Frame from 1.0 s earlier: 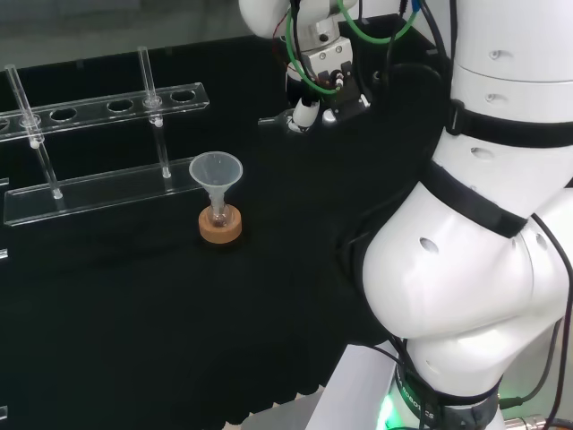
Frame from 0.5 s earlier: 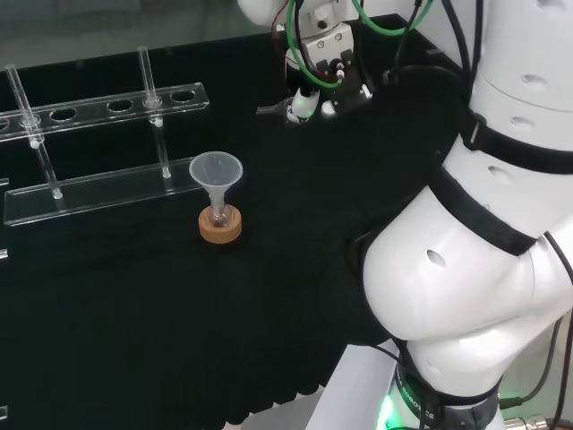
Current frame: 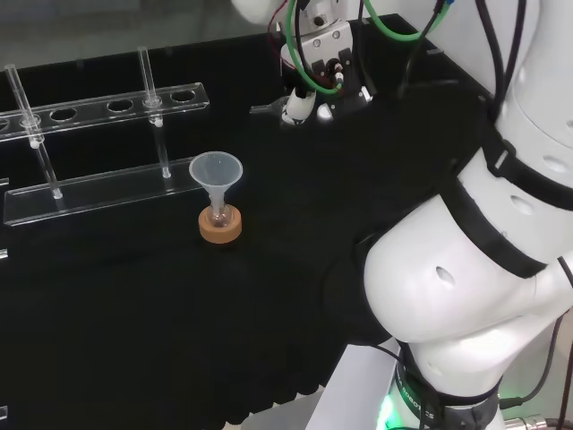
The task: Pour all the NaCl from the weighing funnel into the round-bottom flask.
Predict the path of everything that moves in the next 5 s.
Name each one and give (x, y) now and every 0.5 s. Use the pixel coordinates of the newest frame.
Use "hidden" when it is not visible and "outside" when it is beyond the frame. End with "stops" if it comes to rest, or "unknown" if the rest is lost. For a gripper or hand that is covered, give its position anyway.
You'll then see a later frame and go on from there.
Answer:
clear glass weighing funnel: (278, 108) (262, 124) (256, 142) (248, 148) (245, 149) (240, 146) (227, 129) (236, 151) hidden hidden hidden
robot's hand: (297, 123) (283, 137) (277, 153) (271, 157) (271, 156) (269, 158) (255, 127) (268, 145) (260, 145) (260, 138) (259, 133)

